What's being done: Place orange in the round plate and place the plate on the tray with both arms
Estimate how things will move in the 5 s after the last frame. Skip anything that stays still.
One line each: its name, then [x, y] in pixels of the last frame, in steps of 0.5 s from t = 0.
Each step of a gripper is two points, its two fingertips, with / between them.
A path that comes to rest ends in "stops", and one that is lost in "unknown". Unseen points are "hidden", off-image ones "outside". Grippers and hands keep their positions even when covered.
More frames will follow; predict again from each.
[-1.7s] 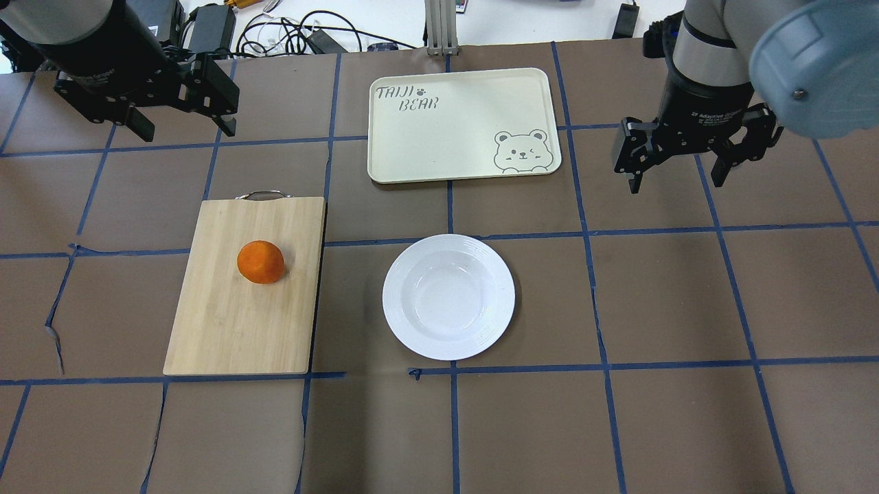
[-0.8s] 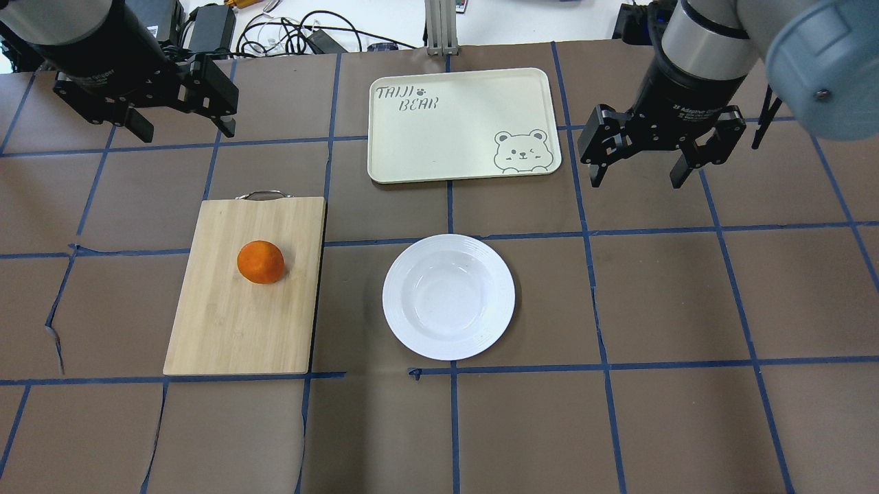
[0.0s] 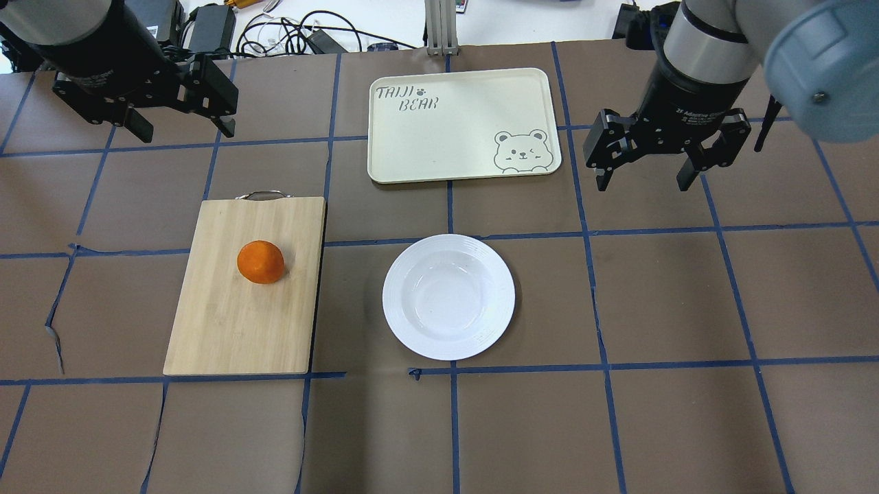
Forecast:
orange: [261, 262] [261, 262] [261, 262] [261, 262] [261, 262] [261, 262] [261, 262] [261, 262] [277, 261] [314, 262] [387, 281]
robot's left gripper: [154, 137]/[229, 132] [154, 137]/[230, 132] [155, 138]/[230, 133] [154, 138]/[230, 133] [156, 147]/[230, 142] [211, 197]/[269, 193] [241, 234]/[292, 233] [242, 257]/[290, 258] [254, 258]/[291, 259] [334, 269]/[372, 267] [419, 298]/[459, 294]

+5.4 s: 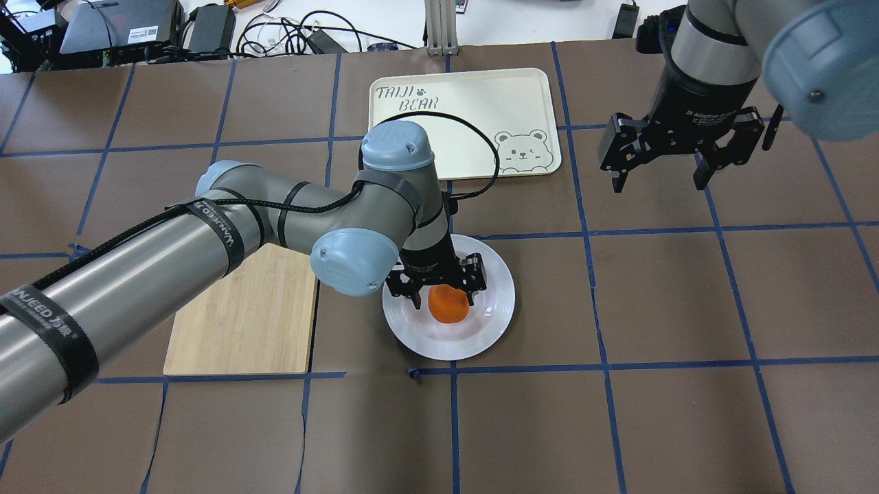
orange: [449, 302] [452, 300] [455, 299] [455, 299] [455, 299] [455, 299] [455, 299] [453, 291] [433, 270] [427, 220] [427, 163]
white round plate: [449, 296] [449, 296] [449, 296] [449, 296] [449, 296] [449, 296] [449, 296] [448, 290] [446, 276] [443, 220] [441, 152]
robot's left gripper: [427, 299]/[472, 295] [387, 236]/[446, 226] [324, 200]/[397, 188] [247, 152]/[323, 151] [207, 126]/[280, 117] [197, 131]/[270, 120] [194, 156]/[268, 146] [189, 169]/[264, 159] stops
robot's right gripper: [620, 186]/[694, 184] [622, 186]/[696, 184] [604, 181]/[669, 180] [547, 206]/[597, 210] [508, 223]/[550, 230] [474, 246]/[514, 247] [467, 261]/[503, 260] [473, 262]/[492, 262] [480, 253]/[483, 253] [471, 210]/[475, 210] [477, 139]/[480, 140]

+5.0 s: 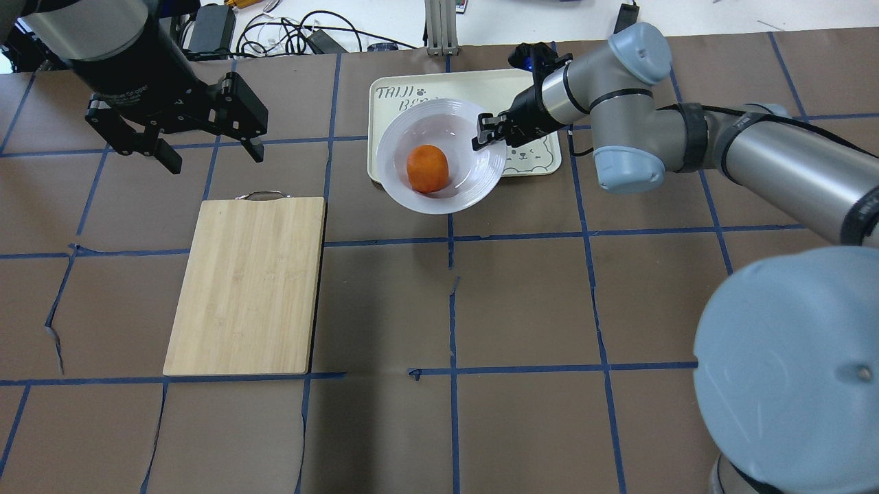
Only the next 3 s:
orange: [427, 167] [425, 121] [430, 124] stops
white round plate: [441, 156] [441, 113] stops
robot's right gripper: [477, 144]/[479, 144] [475, 104]/[478, 104] [474, 107]/[476, 108] [476, 104]/[488, 109] [499, 78]/[533, 91] [534, 85]/[582, 96] [547, 115]/[608, 122]

